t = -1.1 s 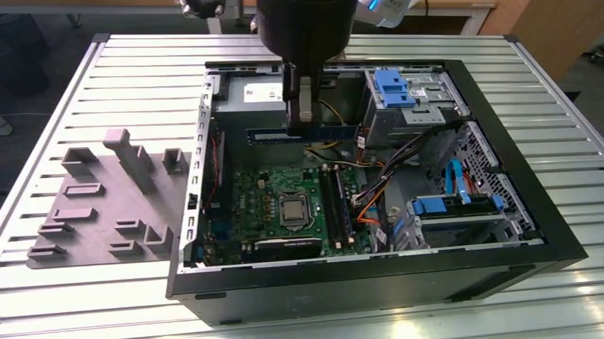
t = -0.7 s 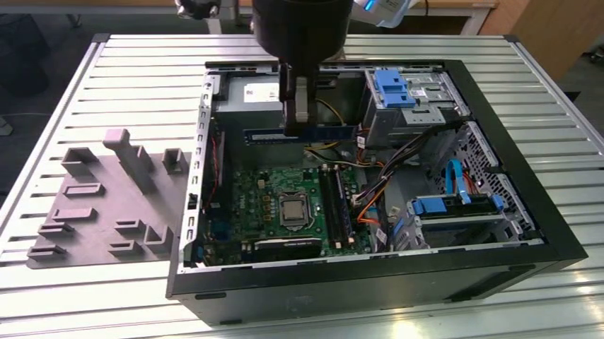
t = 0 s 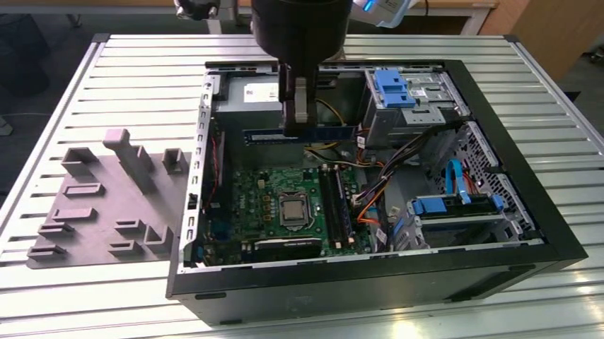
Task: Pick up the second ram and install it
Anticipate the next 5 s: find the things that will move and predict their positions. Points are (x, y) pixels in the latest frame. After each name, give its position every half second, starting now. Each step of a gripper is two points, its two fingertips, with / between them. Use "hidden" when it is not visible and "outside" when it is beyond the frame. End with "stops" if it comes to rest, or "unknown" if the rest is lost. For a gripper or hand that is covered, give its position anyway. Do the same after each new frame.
blue RAM stick: (299, 135) (300, 135) (301, 136) (301, 136) (301, 137) (301, 139) (301, 141) (300, 143) (300, 146) stops
gripper: (292, 134)/(292, 135) (293, 134)/(293, 135) (294, 134)/(294, 135) (294, 135)/(294, 136) (294, 135)/(294, 136) (294, 137)/(294, 138) (294, 139)/(294, 140) (294, 141)/(294, 142) (294, 144)/(294, 145) stops

